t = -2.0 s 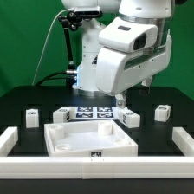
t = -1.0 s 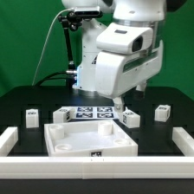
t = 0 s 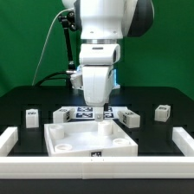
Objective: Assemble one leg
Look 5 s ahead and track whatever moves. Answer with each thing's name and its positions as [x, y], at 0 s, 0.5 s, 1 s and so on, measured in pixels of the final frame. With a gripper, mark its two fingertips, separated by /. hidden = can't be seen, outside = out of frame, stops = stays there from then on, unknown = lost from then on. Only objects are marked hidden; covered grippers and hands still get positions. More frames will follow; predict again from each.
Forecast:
white square tabletop: [89, 140] [89, 140] [89, 140] [89, 140] [88, 139] [87, 139] [105, 139] [133, 140] [142, 142] stops
gripper: [99, 120]/[103, 112] [95, 124]/[92, 116] [93, 129]/[86, 120] [87, 136]/[82, 126] [85, 133]/[83, 129] [84, 131]/[84, 131] [98, 131]/[98, 131] [134, 133]/[134, 132] [142, 134]/[142, 134] [142, 137]/[139, 131] [143, 139]/[138, 129]

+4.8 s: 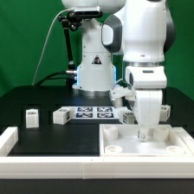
gripper: [143, 139]/[139, 130] [143, 139]/[138, 129] [141, 115]/[139, 108] [137, 116]/[142, 109] [136, 113]/[154, 109] [133, 111]/[159, 109] [138, 109]/[163, 109] [145, 108]/[168, 109] [143, 110]/[167, 112] [143, 105]/[166, 108] [150, 104]/[173, 107]

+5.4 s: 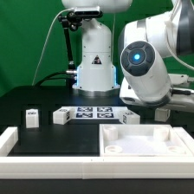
white table leg with tags: [163, 113] [163, 113] [163, 113] [162, 104] [161, 94] [156, 87] [154, 85] [163, 91] [172, 94] [173, 106] [175, 117]
gripper: [153, 108]/[176, 111] [157, 110]/[175, 112] [161, 110]/[171, 112] [157, 98]/[168, 98] [158, 89]/[169, 89] [148, 93]/[160, 92] [147, 85]/[159, 85] [155, 96]/[167, 95] [163, 99]/[176, 97] [163, 105]/[176, 104] [163, 122]/[178, 120]

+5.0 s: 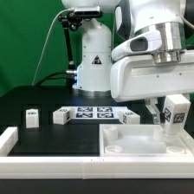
white table leg with tags: [175, 117] [179, 122] [182, 127] [178, 129] [176, 130] stops
gripper: [163, 122]/[178, 120] [164, 125]/[178, 124] [171, 133]/[185, 131] [169, 138]/[183, 136] [158, 138]/[187, 135] [157, 133]/[187, 130] [162, 113]/outside [164, 120]/outside [161, 124]/[192, 117] [165, 126]/[186, 121] [170, 125]/[185, 122]

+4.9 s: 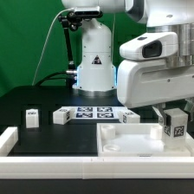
white square tabletop: [141, 142] [146, 142] [146, 144] stops
white table leg with tags: [175, 130] [177, 130] [178, 132] [180, 132] [181, 132] [181, 132] [181, 132] [180, 132] [179, 132] stops
gripper: [169, 125]/[183, 122] [169, 124]/[186, 123] [171, 123]/[185, 125] [165, 122]/[188, 125] [161, 122]/outside [166, 124]/outside [171, 125]/outside [174, 124]/[190, 123] [170, 124]/[186, 124] [171, 123]/[185, 124] [166, 124]/outside

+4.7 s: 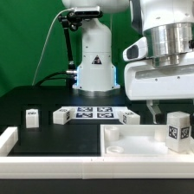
gripper: [163, 124]/[192, 125] [167, 123]/outside [164, 125]/outside [160, 127]/[189, 123] [167, 127]/[182, 125] [170, 127]/[187, 126] [172, 125]/[186, 126] [166, 126]/[192, 127] [164, 125]/outside [164, 124]/outside [165, 125]/[191, 121]

